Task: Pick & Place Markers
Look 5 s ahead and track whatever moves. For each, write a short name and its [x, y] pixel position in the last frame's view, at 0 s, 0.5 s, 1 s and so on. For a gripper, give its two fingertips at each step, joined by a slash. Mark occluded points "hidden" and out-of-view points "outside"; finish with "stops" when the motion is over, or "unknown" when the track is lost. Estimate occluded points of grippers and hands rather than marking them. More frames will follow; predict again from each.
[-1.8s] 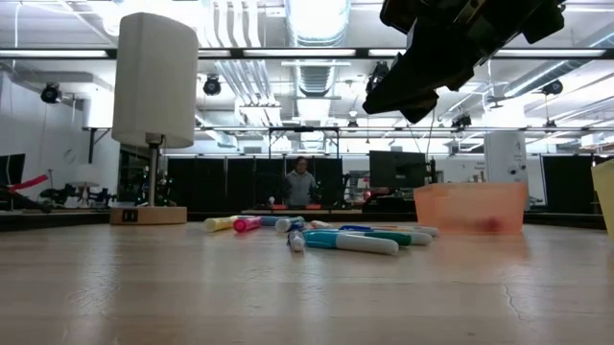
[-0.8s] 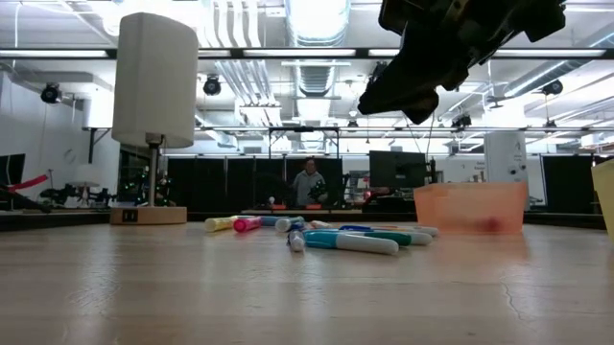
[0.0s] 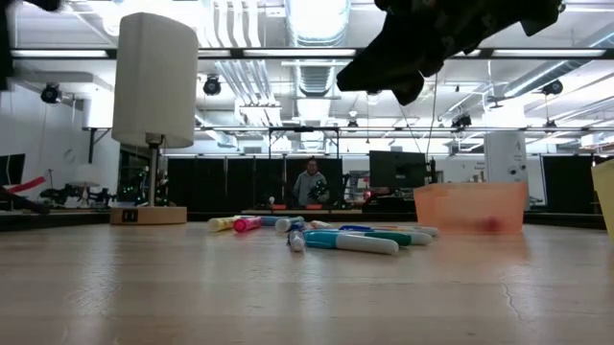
yellow highlighter: [224, 224] [225, 224] [225, 224] [224, 224] [219, 224] [177, 184] [152, 160] hidden hidden hidden hidden
robot's left gripper: outside [177, 121]/[188, 115] [222, 172]/[235, 168] [227, 198]/[240, 197] [222, 218]/[235, 218] [206, 204]/[211, 204] [123, 113]/[129, 111] outside outside outside [75, 78]/[95, 66]
robot's right gripper: [338, 81]/[338, 86] [350, 81]/[349, 86] [357, 73]/[356, 79] [364, 66]/[362, 72] [369, 62]/[366, 69] [368, 62]/[365, 68] [368, 63]/[365, 69] [367, 62]/[365, 68] stops

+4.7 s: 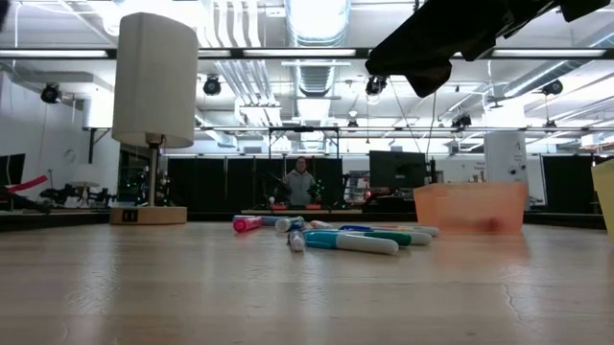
pink highlighter: [248, 223] [248, 223] [248, 223] [247, 223] [243, 223] [231, 212] [187, 163] [103, 107] [23, 92] hidden hidden
robot's left gripper: outside [134, 95]/[152, 86] [216, 138]/[230, 134] [244, 189]/[258, 185] [239, 220]/[254, 218] [241, 214]/[246, 213] [204, 161]/[209, 160] [112, 87]/[118, 83] outside outside outside

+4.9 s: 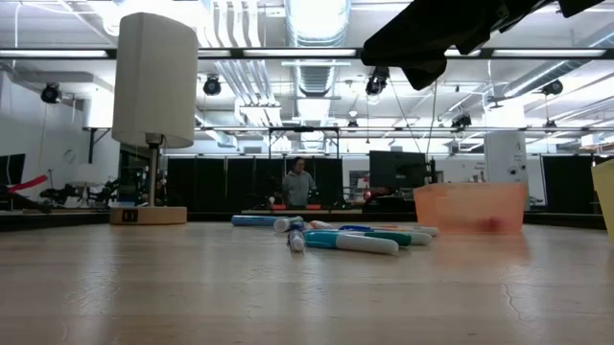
light blue highlighter: [262, 220] [262, 220] [262, 220] [262, 220] [262, 220] [262, 220] [258, 220] [249, 218] [239, 216] [147, 142] [56, 68]
robot's left gripper: outside outside outside/[3, 43] [188, 85]/[192, 74] [235, 128]/[237, 127] [259, 172]/[258, 176] [260, 199]/[258, 202] [254, 214]/[252, 216] [238, 210]/[238, 211] [190, 134]/[191, 131] [38, 56]/[40, 50]
robot's right gripper: [365, 52]/[362, 58] [365, 52]/[362, 58] [365, 52]/[362, 58] [366, 53]/[363, 59] [412, 71]/[406, 79] [417, 63]/[412, 72] [417, 63]/[412, 73] [417, 65]/[412, 74] [417, 66]/[412, 75] [419, 74]/[413, 82] [419, 73]/[413, 81]

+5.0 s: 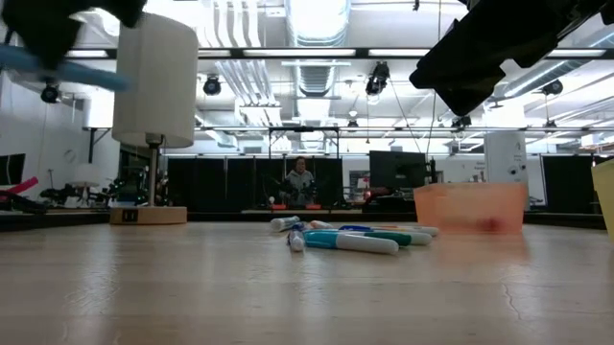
light blue highlighter: [56, 68] [2, 110] hidden hidden hidden hidden hidden hidden hidden hidden hidden
robot's left gripper: [38, 56]/[40, 50] outside outside outside [35, 90]/[62, 68] [180, 46]/[192, 22] [209, 26]/[215, 5] outside outside outside outside
robot's right gripper: [419, 73]/[413, 81] [416, 65]/[411, 74] [416, 66]/[411, 74] [411, 68]/[406, 77] [405, 69]/[401, 78] [376, 37]/[373, 47] [341, 96]/[344, 102] [331, 93]/[335, 97] [311, 112]/[315, 116] [277, 164]/[285, 168] [276, 203]/[298, 207]

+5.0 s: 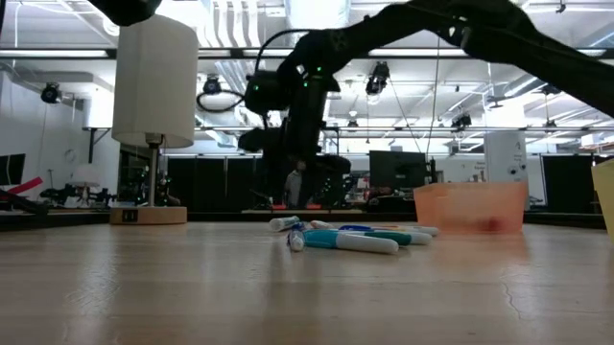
white marker with black cap: [285, 223] [285, 223] [296, 224] [338, 181] [379, 139] [420, 96] [431, 133] [441, 170] [449, 203] hidden hidden
grey marker with dark blue cap: [304, 226] [304, 226] [316, 226] [325, 226] [335, 226] [344, 225] stops
robot's right gripper: [276, 203]/[298, 207] [279, 212]/[298, 215] [286, 226]/[301, 228] [299, 206]/[302, 207] [348, 140]/[351, 141] [401, 104]/[405, 105] [439, 150]/[443, 150] [429, 176]/[433, 177] [442, 196]/[449, 196] [432, 188]/[439, 189] [389, 153]/[391, 154]

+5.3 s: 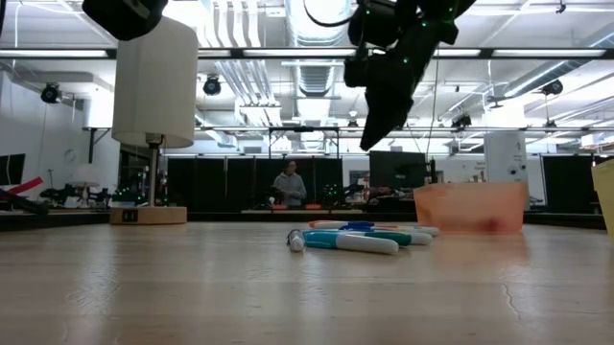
grey marker with dark blue cap: [344, 225] [344, 225] [344, 225] [346, 225] [361, 195] [399, 131] [545, 89] [611, 82] hidden hidden hidden
robot's right gripper: [362, 148]/[363, 150] [342, 193]/[343, 193] [342, 223]/[341, 221] [344, 234]/[344, 233] [362, 203]/[362, 203] [399, 135]/[399, 136] [543, 95]/[540, 98] outside outside outside [543, 110]/[531, 114]

